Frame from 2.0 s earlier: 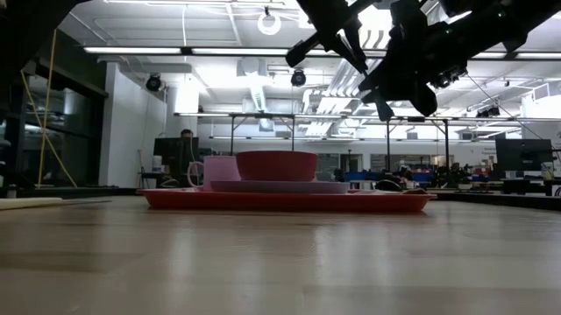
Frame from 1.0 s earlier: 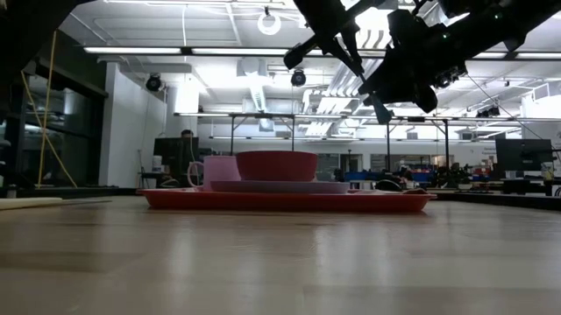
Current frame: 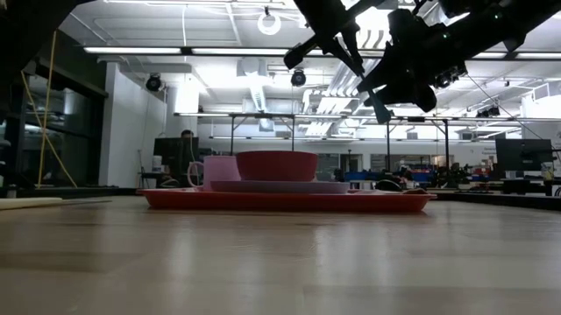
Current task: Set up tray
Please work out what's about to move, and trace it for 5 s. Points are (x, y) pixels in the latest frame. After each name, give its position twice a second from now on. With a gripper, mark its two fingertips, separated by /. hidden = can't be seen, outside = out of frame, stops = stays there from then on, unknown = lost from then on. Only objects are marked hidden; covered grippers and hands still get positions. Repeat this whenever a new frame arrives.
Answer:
blue-grey fork: (368, 92) (368, 92) (370, 98) (372, 103) (372, 115) (371, 134) (371, 149) (372, 146) (372, 143) (373, 147) (371, 154)
robot's left gripper: (361, 72)/(362, 72) (361, 73)/(362, 72) (360, 77)/(361, 77) (362, 78)/(362, 78) (363, 78)/(363, 78) (357, 83)/(357, 83) (334, 98)/(335, 98) (310, 101)/(316, 99) (263, 93)/(269, 94) (249, 80)/(255, 82) (215, 81)/(221, 82)
robot's right gripper: (357, 90)/(364, 101) (357, 89)/(363, 99) (358, 89)/(363, 99) (359, 91)/(363, 100) (358, 94)/(360, 97) (359, 103)/(359, 103) (372, 126)/(372, 126) (375, 107)/(375, 107) (362, 117)/(362, 117) (366, 132)/(366, 132) (365, 144)/(365, 144)

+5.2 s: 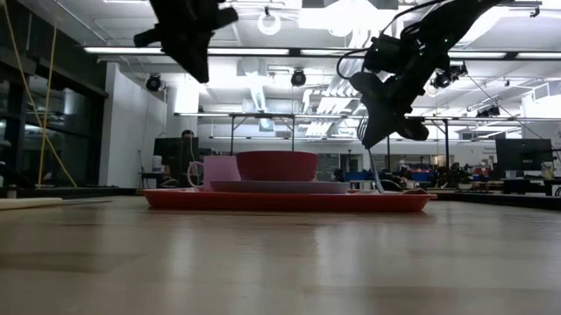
blue-grey fork: (371, 157) (368, 162) (367, 166) (369, 168) (370, 170) (374, 175) (372, 180) (369, 184) (367, 188) (365, 191) (365, 192)
robot's left gripper: (203, 84)/(208, 83) (175, 87)/(180, 86) (166, 89)/(171, 88) stops
robot's right gripper: (364, 144)/(364, 144) (367, 140)/(367, 140) (366, 162)/(366, 162) (365, 161)/(365, 161) (361, 160)/(361, 160) (370, 171)/(370, 171) (367, 171)/(367, 171) (365, 182)/(365, 182) (364, 184)/(364, 184) (367, 193)/(367, 193) (362, 192)/(368, 194)

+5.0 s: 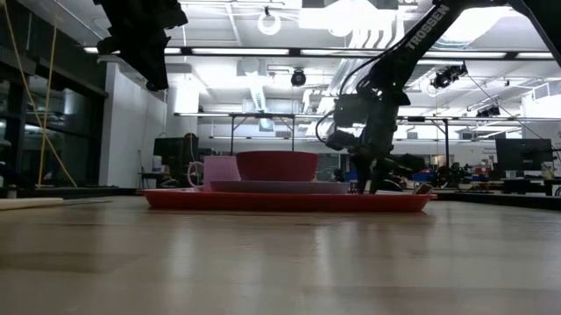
robot's right gripper: (362, 192)/(368, 194) (361, 190)/(369, 193) (359, 158)/(366, 162) (382, 156)/(388, 159) (390, 179)/(392, 180) (382, 186)/(384, 187) (401, 206)/(403, 206) (394, 206)/(396, 206) (386, 205)/(388, 205) (385, 205)/(388, 205) (388, 195)/(391, 195)

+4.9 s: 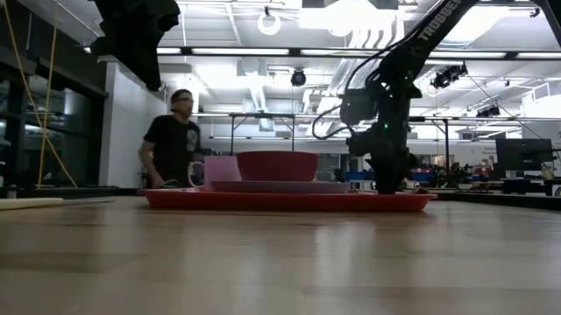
robot's left gripper: (155, 89)/(159, 88) (155, 89)/(159, 87) (155, 89)/(160, 87) (149, 88)/(153, 86) (110, 83)/(116, 78) outside outside outside outside outside outside
robot's right gripper: (385, 198)/(388, 199) (392, 190)/(396, 191) (391, 166)/(394, 168) (419, 108)/(422, 111) (462, 94)/(464, 99) (461, 100)/(461, 106) (447, 108)/(447, 115) (445, 106)/(443, 112) (446, 113)/(445, 119) (442, 80)/(441, 87) (429, 79)/(427, 87)

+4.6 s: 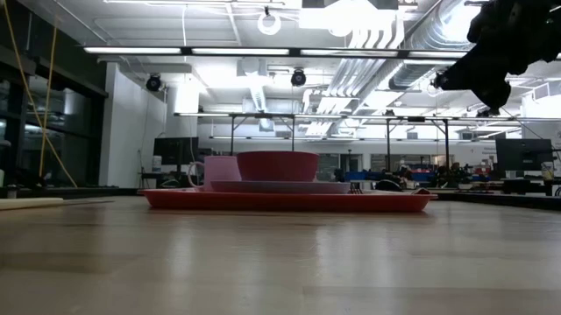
robot's right gripper: (443, 78)/(442, 85) (428, 79)/(426, 88) stops

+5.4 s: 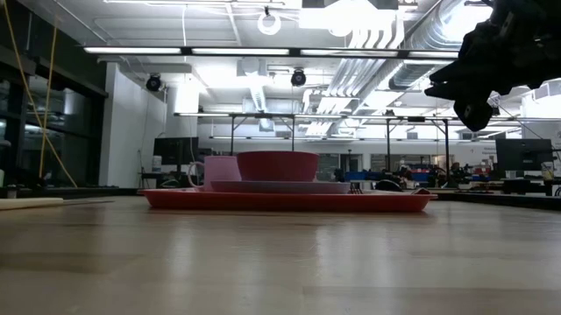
blue-grey spoon: hidden hidden (28, 173) (126, 117) (229, 78) (287, 68) (316, 71) (345, 74) (357, 81) stops
robot's left gripper: outside outside outside (133, 126)/(134, 125) (246, 87)/(246, 87) (313, 68)/(313, 68) (344, 72)/(344, 72) (351, 78)/(351, 78) (363, 79)/(364, 79) (360, 83)/(360, 83) (358, 84)/(358, 84)
robot's right gripper: (429, 80)/(427, 89) (429, 80)/(427, 89) (430, 79)/(427, 89) (430, 79)/(427, 88) (430, 79)/(427, 88) (430, 80)/(427, 89) (429, 82)/(427, 91) (424, 79)/(422, 88) (408, 77)/(405, 85) (381, 79)/(380, 88) (365, 88)/(367, 104)

